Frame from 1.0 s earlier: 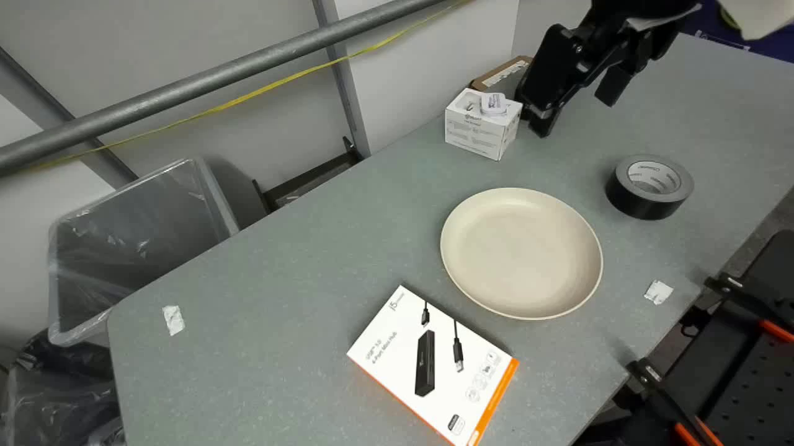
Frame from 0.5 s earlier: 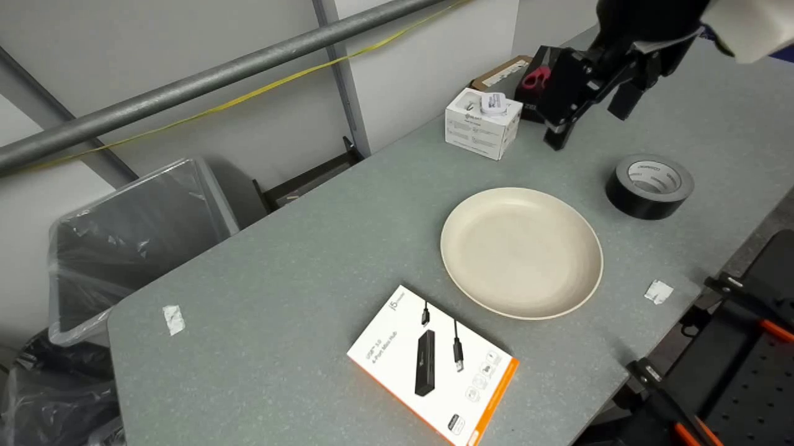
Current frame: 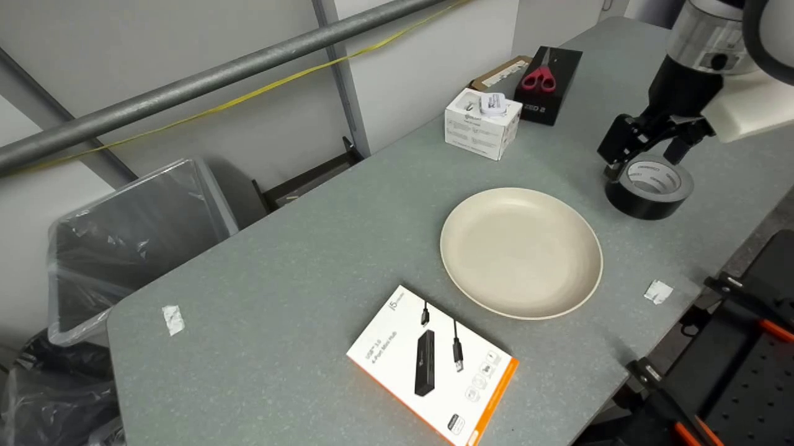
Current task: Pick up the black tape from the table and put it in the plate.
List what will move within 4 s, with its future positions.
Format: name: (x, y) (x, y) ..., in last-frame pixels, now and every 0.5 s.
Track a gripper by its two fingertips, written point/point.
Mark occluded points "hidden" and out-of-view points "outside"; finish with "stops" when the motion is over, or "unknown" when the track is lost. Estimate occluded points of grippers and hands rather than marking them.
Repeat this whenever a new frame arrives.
black tape roll: (649, 187) (649, 187) (649, 187) (645, 185) (632, 178) (605, 185) (562, 207) (522, 228) (510, 236)
robot gripper: (619, 181)/(666, 165) (617, 182)/(660, 169) (614, 184)/(654, 173) (610, 185)/(643, 177) (601, 185)/(621, 179) (579, 197)/(591, 192) (541, 224)/(552, 216) (504, 249)/(514, 238) (497, 256)/(505, 246)

